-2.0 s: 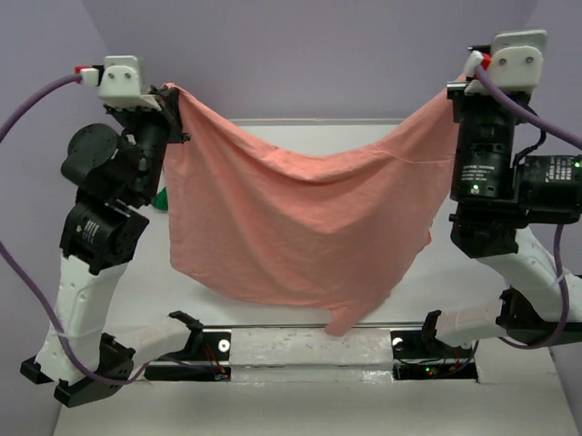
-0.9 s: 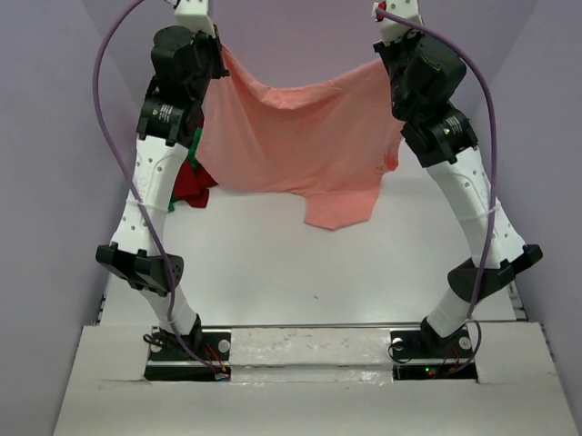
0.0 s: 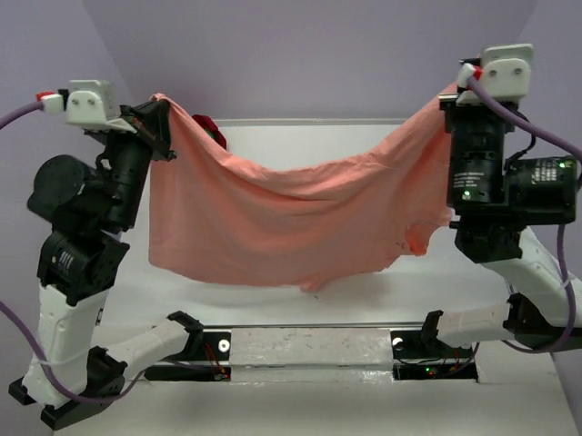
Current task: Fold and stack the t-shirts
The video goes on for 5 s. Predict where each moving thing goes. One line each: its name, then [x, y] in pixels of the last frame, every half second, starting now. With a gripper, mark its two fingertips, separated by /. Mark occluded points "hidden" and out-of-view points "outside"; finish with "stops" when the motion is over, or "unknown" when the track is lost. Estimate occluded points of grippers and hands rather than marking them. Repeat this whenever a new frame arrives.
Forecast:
pink t-shirt: [307, 207] [329, 202] [311, 174] [311, 177] stops
robot's left gripper: [172, 96]/[172, 96] [219, 112]/[219, 112] [238, 96]/[238, 96] [244, 100]/[244, 100] [227, 109]/[242, 108] [220, 117]/[245, 115] [215, 146]/[230, 144] [234, 164]/[244, 163] stops
robot's right gripper: [481, 54]/[481, 54] [421, 42]/[421, 42] [398, 87]/[398, 87] [396, 98]/[396, 98] [396, 118]/[406, 115] [392, 127]/[418, 123] [373, 174]/[381, 174] [367, 215]/[385, 220] [358, 246]/[372, 254] [351, 239]/[361, 246] [349, 238]/[349, 238]

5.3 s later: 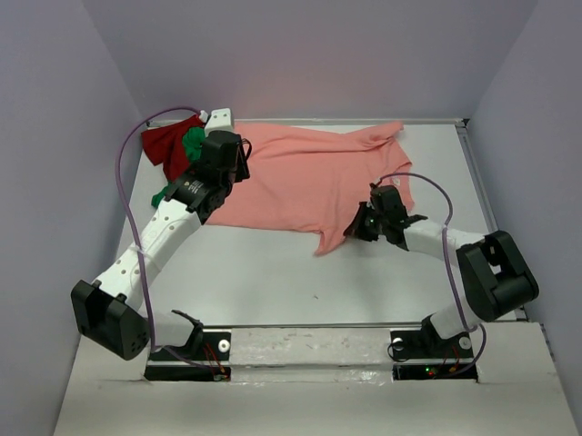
pink t-shirt: [309, 179] [304, 171] [298, 168] stops
robot's left gripper: [231, 163]/[242, 162] [233, 163]/[244, 162] [233, 164]/[244, 163] [237, 166]/[249, 166] [239, 167]/[250, 167] [240, 170]/[252, 169] stops
robot's right gripper: [344, 233]/[344, 233] [348, 179]/[348, 179] [334, 156]/[335, 156] [340, 182]/[342, 182] [326, 187]/[337, 188] [312, 186]/[322, 186] [316, 188]/[325, 187] [334, 188]/[343, 186] [326, 181]/[336, 177] [323, 190]/[332, 186] [325, 188]/[334, 184]

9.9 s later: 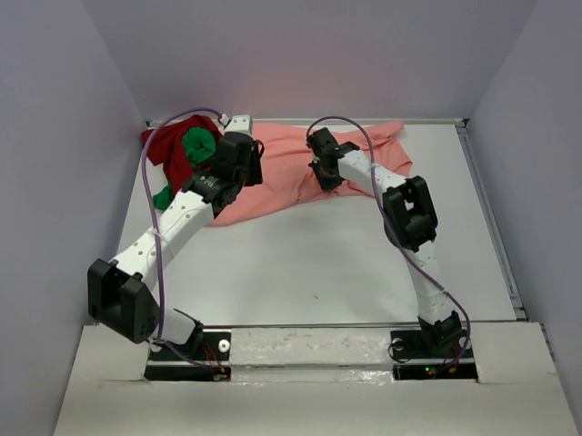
pink t-shirt: [298, 168] [298, 168] [298, 168] [298, 168] [298, 168] [299, 168] [300, 168] [301, 167] [303, 167] [321, 159] [348, 153]
robot's left gripper: [246, 170]/[258, 170] [247, 170]/[258, 170] [248, 171]/[259, 171] [239, 182]/[255, 180] [228, 207]/[249, 201] [202, 215]/[220, 205] [200, 229]/[217, 218] [210, 223]/[210, 223] [209, 214]/[209, 214] [189, 159]/[189, 159] [197, 141]/[197, 141]
robot's right gripper: [330, 189]/[330, 189] [330, 189]/[331, 188] [330, 183]/[330, 183] [337, 182]/[337, 182] [342, 157]/[342, 157] [344, 158]/[344, 158] [348, 155]/[348, 155] [348, 155]/[348, 155] [354, 156]/[354, 156] [419, 117]/[419, 117] [488, 75]/[488, 75]

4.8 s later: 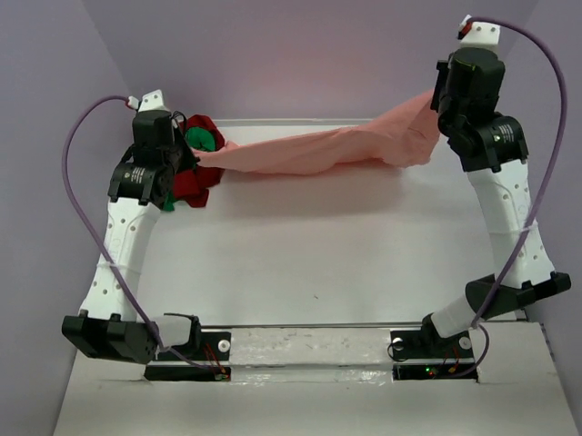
pink t-shirt: [344, 145] [355, 163] [377, 198] [355, 133] [361, 112] [360, 188] [326, 201] [317, 170] [311, 139] [326, 193] [323, 220]
robot's left gripper: [189, 153]/[189, 153] [194, 122]/[194, 122] [171, 105]/[171, 105] [225, 71]/[225, 71] [158, 75]/[158, 75] [165, 106]/[165, 106] [201, 96]/[201, 96] [220, 57]/[220, 57] [220, 66]/[220, 66] [158, 105]/[158, 105] [233, 123]/[233, 123]
robot's right gripper: [454, 83]/[454, 83] [545, 83]/[545, 83] outside [432, 34]/[432, 34] outside [552, 46]/[552, 46] [500, 29]/[500, 29] [456, 4]/[456, 4] [427, 39]/[427, 39] [548, 57]/[548, 57] [418, 40]/[418, 40]

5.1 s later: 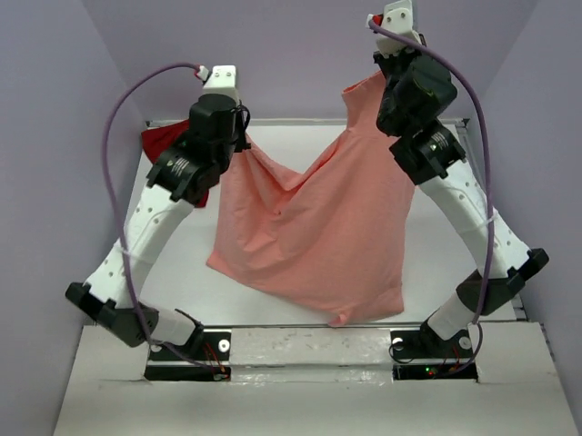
pink t-shirt: [323, 223] [330, 162] [336, 112] [333, 104] [331, 96] [338, 108] [342, 155] [332, 162] [335, 126] [332, 129] [324, 167]
robot's left gripper: [236, 125]/[236, 125] [211, 58]/[211, 58] [178, 67]/[178, 67] [170, 67]/[170, 67] [184, 33]/[184, 33] [166, 44]/[166, 44] [153, 55]/[153, 55] [212, 26]/[212, 26] [192, 32]/[192, 32] [152, 37]/[152, 37] [176, 31]/[176, 31]
robot's right gripper: [418, 42]/[418, 42] [424, 29]/[424, 29] [547, 43]/[547, 43] [540, 5]/[540, 5] outside [514, 3]/[514, 3] [565, 16]/[565, 16] outside outside outside outside

